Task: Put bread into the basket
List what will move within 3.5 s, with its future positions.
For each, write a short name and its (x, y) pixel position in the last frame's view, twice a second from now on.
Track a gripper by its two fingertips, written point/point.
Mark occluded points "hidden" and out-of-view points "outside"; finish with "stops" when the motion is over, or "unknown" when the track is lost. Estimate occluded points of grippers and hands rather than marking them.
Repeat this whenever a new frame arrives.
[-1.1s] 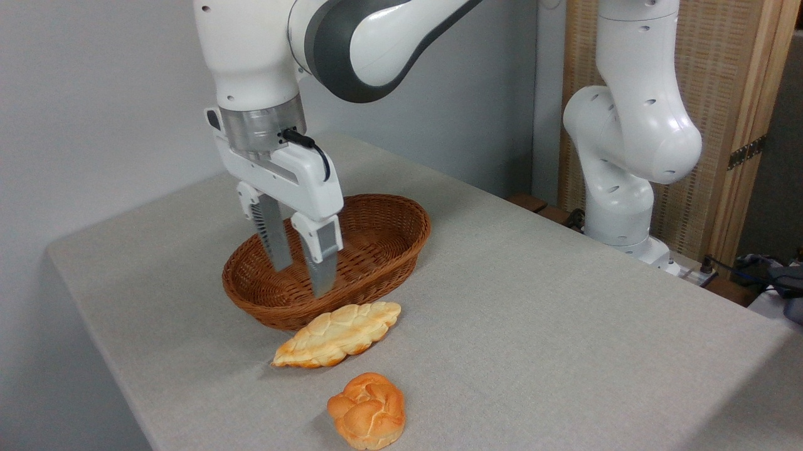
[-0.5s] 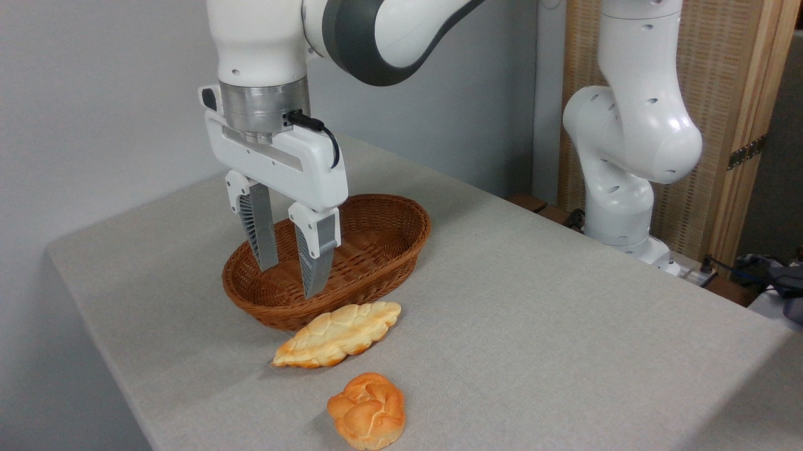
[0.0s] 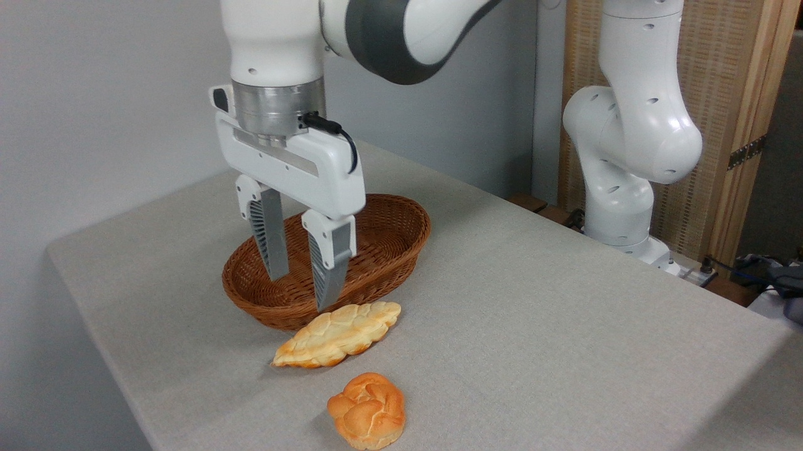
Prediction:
round orange bread roll: (368, 411) (368, 411) (368, 411) (368, 408) (366, 405) (359, 397) (326, 348) (287, 292)
robot gripper: (277, 279)/(322, 309) (302, 319)/(344, 356) (333, 363)/(373, 405) (351, 387)/(389, 429) (358, 394)/(387, 427) (356, 390)/(375, 411) (322, 337)/(339, 358) (285, 281)/(300, 301)

